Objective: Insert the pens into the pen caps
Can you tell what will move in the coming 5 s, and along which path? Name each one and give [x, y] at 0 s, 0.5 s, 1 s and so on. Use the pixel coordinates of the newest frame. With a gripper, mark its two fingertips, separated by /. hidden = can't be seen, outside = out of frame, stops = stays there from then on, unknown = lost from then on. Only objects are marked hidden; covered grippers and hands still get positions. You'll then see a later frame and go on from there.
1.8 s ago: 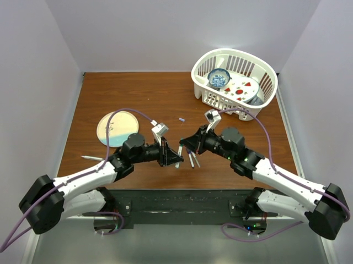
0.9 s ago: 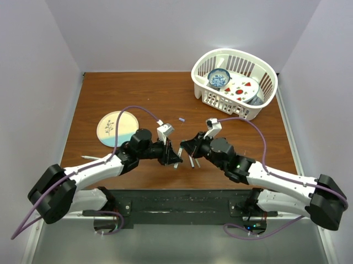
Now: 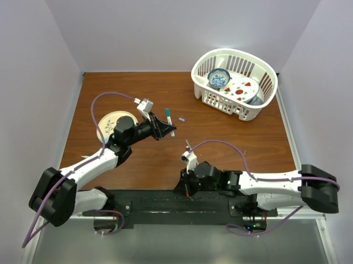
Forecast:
white marker with teal cap: [170, 122] [166, 130] [171, 152] [171, 153] [172, 153] [173, 157] [168, 160] [166, 162] [164, 163] [165, 157] [165, 145]
robot's left gripper: [174, 126]/[175, 126] [171, 134]/[172, 135] [176, 156]/[176, 156] [177, 157]/[177, 158] [177, 157]/[177, 158] [176, 160]/[177, 161] [172, 163]/[173, 163] [170, 164]/[170, 165] [167, 166]/[168, 166] [166, 166]/[167, 166] [168, 148]/[169, 149]
robot's right gripper: [173, 191]/[173, 191] [175, 167]/[182, 162] [165, 140]/[179, 131] [161, 144]/[171, 137] [164, 141]/[165, 140] [167, 146]/[168, 146] [163, 150]/[164, 149] [160, 152]/[161, 152] [159, 156]/[159, 155] [158, 154]/[159, 153] [164, 141]/[172, 137]

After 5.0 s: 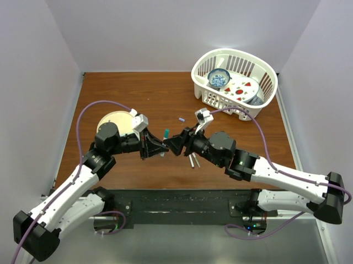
white marker with teal cap: [164, 142] [163, 139] [170, 147] [175, 152] [182, 152] [185, 152] stops
white marker with lavender tip: hidden hidden [93, 158] hidden hidden hidden [93, 158] [93, 158] [93, 158] [95, 157] [125, 151]
robot's left gripper: [168, 147]/[168, 148] [166, 140]/[166, 141] [173, 151]/[174, 151] [174, 156]/[177, 156] [161, 149]/[169, 145] [108, 147]/[113, 138] [88, 154]/[90, 146] [89, 158]/[91, 151] [90, 161]/[91, 156] [92, 158]/[92, 158] [121, 151]/[121, 151]
robot's right gripper: [164, 140]/[173, 136] [180, 139]/[194, 132] [193, 145]/[208, 140] [193, 147]/[209, 142] [196, 148]/[211, 143] [195, 151]/[210, 146] [190, 155]/[205, 149] [187, 155]/[203, 149] [189, 154]/[204, 148] [192, 155]/[207, 149] [185, 159]/[200, 153]

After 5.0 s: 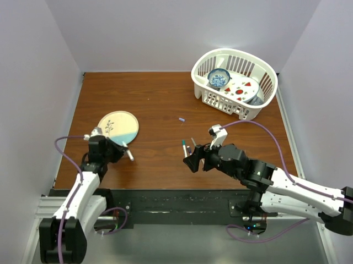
white marker with lavender tip: [127, 150] [155, 152] [167, 158] [169, 159] [165, 156] [158, 149] [152, 145] [150, 147] [149, 147] [152, 146] [162, 151]
robot's left gripper: [126, 149]/[126, 149] [158, 151]/[158, 151] [169, 157]/[169, 157] [171, 158]/[172, 159] [173, 162]/[173, 162] [168, 154]/[168, 154] [154, 147]/[154, 147] [152, 149]/[153, 149] [152, 149]/[153, 149] [152, 148]/[153, 148] [165, 155]/[165, 155]
robot's right gripper: [184, 159]/[198, 154] [173, 154]/[187, 149] [167, 150]/[176, 147] [167, 150]/[168, 150] [165, 148]/[166, 148] [170, 129]/[181, 123] [173, 113]/[180, 108] [178, 119]/[183, 115] [180, 122]/[185, 117] [182, 120]/[182, 120] [185, 127]/[185, 127]

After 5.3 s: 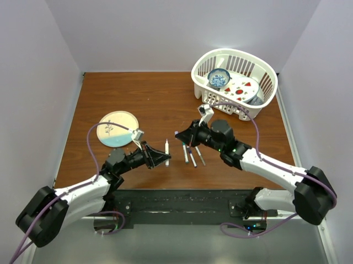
white marker with lavender tip: [167, 153] [167, 155] [167, 155] [167, 155] [167, 156] [167, 156] [167, 159] [165, 157] [164, 155] [164, 160] [164, 161]
small lavender pen cap: [176, 134] [174, 131] [167, 135] [167, 136] [167, 136] [167, 137] [166, 143] [164, 143] hidden hidden hidden
robot's left gripper: [170, 155]/[170, 155] [171, 157]/[171, 157] [171, 157]/[171, 157] [170, 158]/[170, 158] [170, 158]/[170, 159] [170, 158]/[170, 159] [170, 160]/[170, 160] [168, 157]/[168, 157] [168, 158]/[168, 159] [168, 164]/[168, 165] [168, 164]/[168, 165]
robot's right gripper: [177, 135]/[177, 135] [175, 132]/[175, 132] [168, 136]/[168, 136] [165, 138]/[165, 138] [166, 138]/[166, 138] [167, 138]/[168, 138] [166, 146]/[166, 146] [161, 160]/[168, 157] [159, 149]/[172, 141] [159, 143]/[167, 137] [157, 145]/[163, 140]

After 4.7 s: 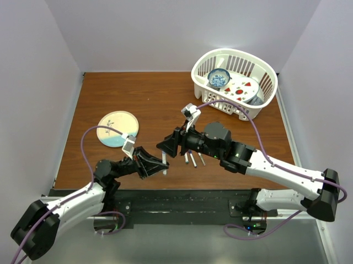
white marker with lavender tip: [164, 161] [165, 161] [166, 163] [170, 161] [168, 165] [166, 168] [166, 171] [164, 171] [160, 154] [162, 146] [168, 153]
small lavender pen cap: hidden hidden hidden hidden hidden hidden hidden hidden [158, 130] [161, 135] [166, 142]
robot's left gripper: [168, 164]/[168, 165] [168, 164]/[168, 164] [169, 164]/[169, 164] [173, 163]/[173, 164] [170, 167]/[171, 167] [169, 170]/[170, 170] [168, 174]/[168, 174] [166, 173]/[166, 173] [165, 168]/[165, 168] [160, 139]/[160, 139] [170, 156]/[171, 156]
robot's right gripper: [157, 145]/[164, 138] [157, 146]/[163, 141] [160, 148]/[161, 148] [166, 150]/[167, 149] [164, 155]/[165, 154] [162, 158]/[163, 158] [164, 165]/[165, 164] [162, 164]/[162, 163] [163, 157]/[164, 156] [166, 169]/[181, 156] [182, 169]/[198, 160]

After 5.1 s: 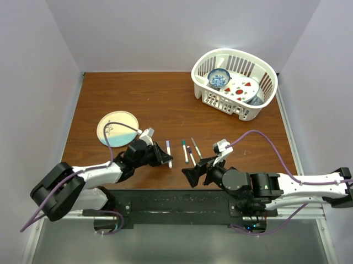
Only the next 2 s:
white marker with lavender tip: [169, 155] [175, 156] [183, 155] stops
small lavender pen cap: [168, 144] [173, 145] [180, 145] stops
robot's left gripper: [171, 157]/[171, 157] [169, 157]/[176, 155] [159, 140]/[170, 145] [155, 141]/[166, 151] [155, 142]/[166, 152]
robot's right gripper: [182, 169]/[199, 160] [184, 170]/[201, 161] [193, 170]/[211, 163] [199, 165]/[218, 160] [200, 163]/[219, 159]

